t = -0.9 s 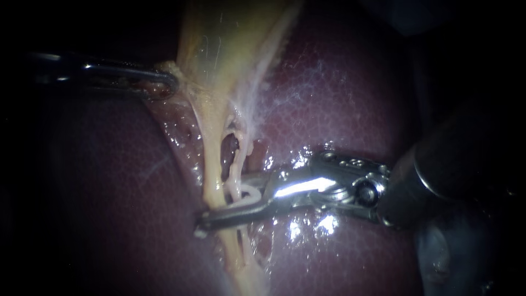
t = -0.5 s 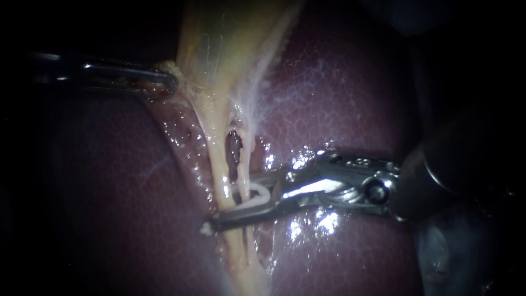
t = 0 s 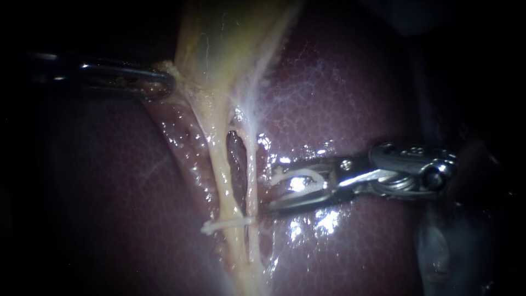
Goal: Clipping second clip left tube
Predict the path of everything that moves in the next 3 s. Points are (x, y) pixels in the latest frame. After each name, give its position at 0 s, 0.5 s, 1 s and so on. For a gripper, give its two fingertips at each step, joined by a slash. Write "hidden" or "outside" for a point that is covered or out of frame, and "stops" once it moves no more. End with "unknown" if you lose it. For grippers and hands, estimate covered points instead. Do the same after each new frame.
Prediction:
white surgical clip: (296, 186) (288, 188) (267, 192) (256, 198) (226, 209) (208, 213) (209, 209)
yellow duct: (225, 191) (225, 191) (225, 191) (224, 191) (218, 191) stops
right gripper: (273, 170)/(261, 211) (265, 169)/(251, 217) (247, 173)/(232, 216) (235, 183)/(224, 221) (202, 194)/(194, 234) (181, 201)/(176, 237) (179, 210)/(178, 224)

